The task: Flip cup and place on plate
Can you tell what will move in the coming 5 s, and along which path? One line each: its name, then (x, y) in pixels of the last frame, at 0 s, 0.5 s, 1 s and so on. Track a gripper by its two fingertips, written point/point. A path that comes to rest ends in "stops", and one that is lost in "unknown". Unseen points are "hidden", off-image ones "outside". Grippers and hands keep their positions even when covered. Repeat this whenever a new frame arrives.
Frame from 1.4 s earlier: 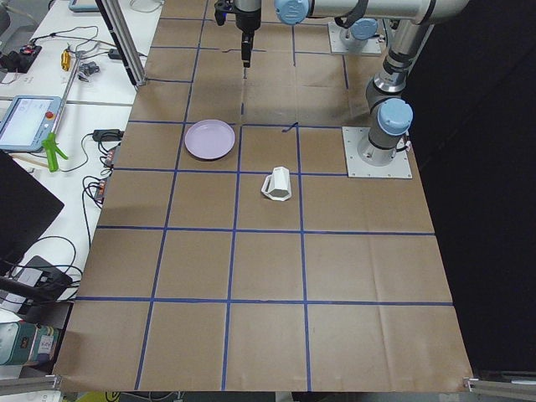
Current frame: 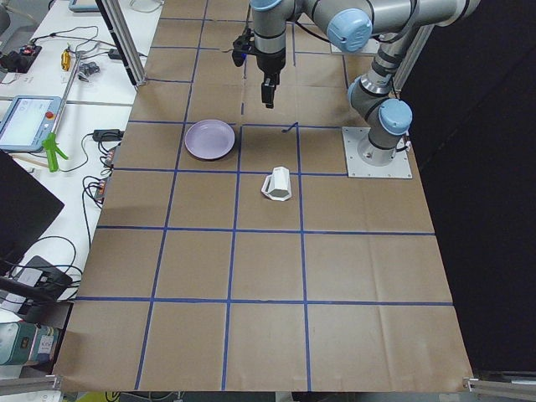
white faceted cup: (278, 183) (278, 183) (278, 183) (278, 183) (278, 183) (278, 183) (278, 183) (278, 183) (275, 179) (272, 176) (267, 168)
black robot gripper: (270, 108)/(267, 102) (286, 145)/(285, 139) (297, 184)/(299, 176) (295, 211)/(298, 201) (289, 209)/(291, 198) (283, 198)/(284, 186) (283, 191)/(284, 182) (283, 184)/(284, 177) (281, 180)/(281, 173) (278, 176)/(278, 169) (271, 167)/(272, 162)

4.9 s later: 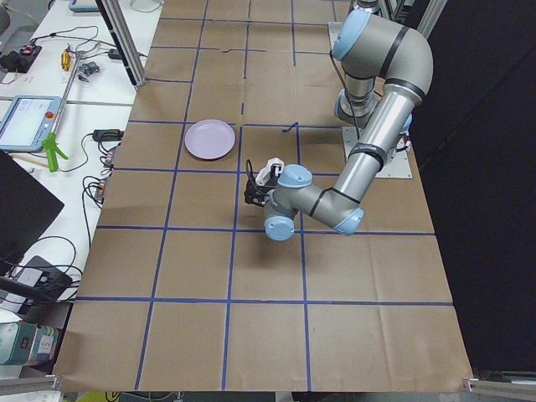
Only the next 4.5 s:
white faceted cup: (271, 173) (257, 152) (244, 134) (232, 132) (221, 130) (213, 128) stops
black robot gripper: (276, 173)/(276, 167) (257, 153)/(259, 147) (240, 135)/(243, 130) (231, 129)/(234, 125) (222, 123)/(225, 120) (215, 120)/(219, 117) (215, 123)/(221, 118) (219, 113)/(225, 107) (228, 92)/(232, 87) (236, 72)/(239, 66)

